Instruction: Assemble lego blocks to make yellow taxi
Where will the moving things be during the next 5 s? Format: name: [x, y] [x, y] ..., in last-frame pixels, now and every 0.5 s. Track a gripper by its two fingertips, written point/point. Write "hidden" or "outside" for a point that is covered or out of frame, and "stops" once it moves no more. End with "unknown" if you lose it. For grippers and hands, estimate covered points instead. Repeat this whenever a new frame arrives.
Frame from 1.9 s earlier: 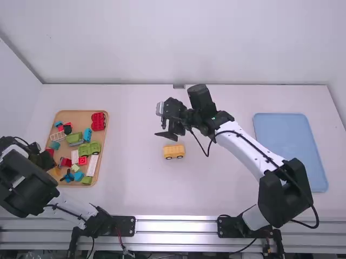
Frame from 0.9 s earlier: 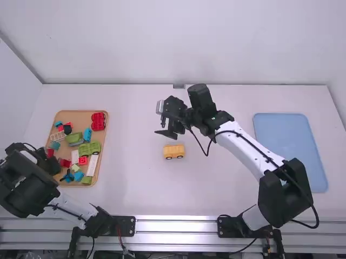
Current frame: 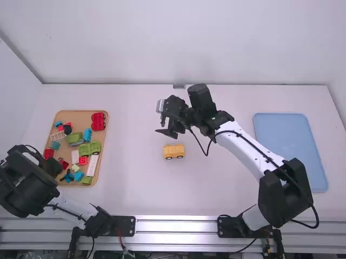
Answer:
yellow lego roof piece: hidden hidden hidden [133, 114] [154, 111] [175, 109] [175, 109] [176, 110] [178, 112] [178, 119] [177, 119]
robot's left gripper: [54, 177]/[59, 172] [56, 174]/[59, 171] [60, 131]/[64, 129] [135, 116]/[138, 119] [157, 114]/[160, 116] [172, 113]/[175, 116] [168, 111]/[171, 113] [169, 112]/[173, 114] [164, 109]/[178, 122] [173, 112]/[175, 131] [177, 117]/[178, 130]
robot's right gripper: [156, 130]/[160, 105] [156, 129]/[161, 105] [164, 112]/[175, 94] [162, 116]/[169, 102] [163, 114]/[171, 100] [166, 111]/[172, 104] [166, 109]/[173, 102] [167, 108]/[171, 104] [179, 108]/[181, 103] [177, 119]/[176, 113] [176, 119]/[175, 113]

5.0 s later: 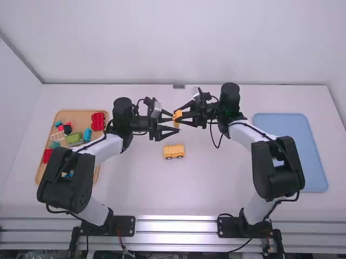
yellow lego roof piece: [177, 119] [177, 118] [163, 122] [153, 132] [149, 151] [149, 153] stops
robot's left gripper: [177, 117]/[178, 130] [178, 120]/[178, 124] [169, 122]/[170, 126] [145, 135]/[148, 140] [145, 148]/[145, 154] [146, 145]/[146, 161] [149, 140]/[149, 158] [147, 138]/[151, 156] [147, 145]/[151, 163] [148, 148]/[151, 160] [146, 150]/[148, 158]
robot's right gripper: [176, 119]/[175, 113] [176, 119]/[175, 113] [179, 115]/[182, 99] [186, 111]/[198, 102] [187, 110]/[200, 101] [187, 110]/[200, 101] [188, 114]/[200, 104] [187, 117]/[199, 103] [186, 118]/[197, 103] stops

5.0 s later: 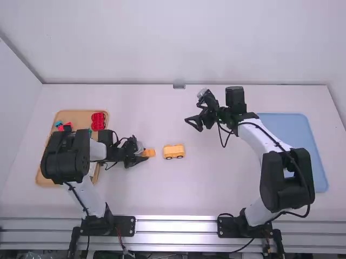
yellow lego roof piece: [148, 153] [148, 153] [148, 153] [148, 150] [149, 141] [161, 144] [166, 146] [168, 145] [169, 147] stops
robot's left gripper: [146, 150]/[148, 158] [146, 149]/[148, 157] [147, 151]/[149, 157] [147, 151]/[148, 156] [148, 138]/[150, 144] [160, 142]/[161, 148] [165, 144]/[166, 150] [167, 143]/[168, 149] [168, 146]/[169, 152] [171, 147]/[171, 152] [171, 145]/[172, 151]
robot's right gripper: [185, 120]/[196, 105] [185, 120]/[196, 105] [185, 120]/[196, 106] [188, 118]/[201, 104] [184, 137]/[189, 117] [176, 159]/[175, 140] [176, 163]/[175, 144] [175, 160]/[174, 145] stops

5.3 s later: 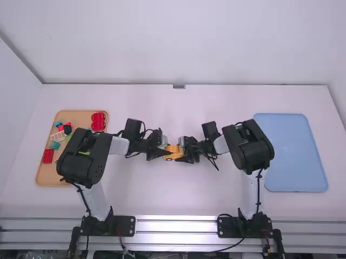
yellow lego roof piece: [171, 149] [173, 149] [174, 150] [175, 150] [174, 149] [191, 137] [241, 118] [257, 133] [273, 148] hidden hidden
yellow lego car body with wheels: [174, 153] [175, 154] [175, 154] [176, 153] [175, 152] [192, 140] [242, 121] [257, 135] [273, 149] hidden hidden
robot's left gripper: [171, 147]/[172, 153] [173, 148]/[174, 154] [175, 148]/[175, 154] [175, 148]/[176, 154] [173, 138]/[174, 155] [148, 116]/[158, 134] [135, 116]/[150, 128] [134, 115]/[150, 127] [129, 117]/[147, 125] [129, 100]/[152, 112] [111, 105]/[132, 110]
robot's right gripper: [175, 159]/[175, 147] [175, 159]/[175, 148] [176, 159]/[176, 148] [176, 159]/[176, 147] [175, 160]/[174, 149] [188, 147]/[191, 139] [249, 125]/[262, 122] [274, 140]/[286, 144] [267, 145]/[289, 152] [243, 122]/[268, 120] [238, 116]/[260, 116]

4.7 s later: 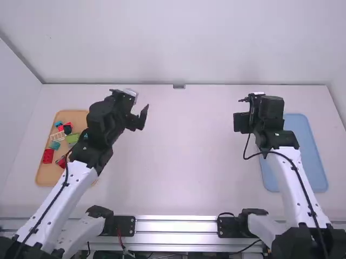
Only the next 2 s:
robot's left gripper: [124, 96]/[148, 107] [100, 114]/[119, 116] [106, 137]/[115, 138] [114, 152]/[115, 152] [111, 148]/[111, 148]
robot's right gripper: [236, 117]/[260, 113] [241, 117]/[260, 117] [246, 128]/[256, 128] [246, 147]/[247, 147] [246, 150]/[246, 150]

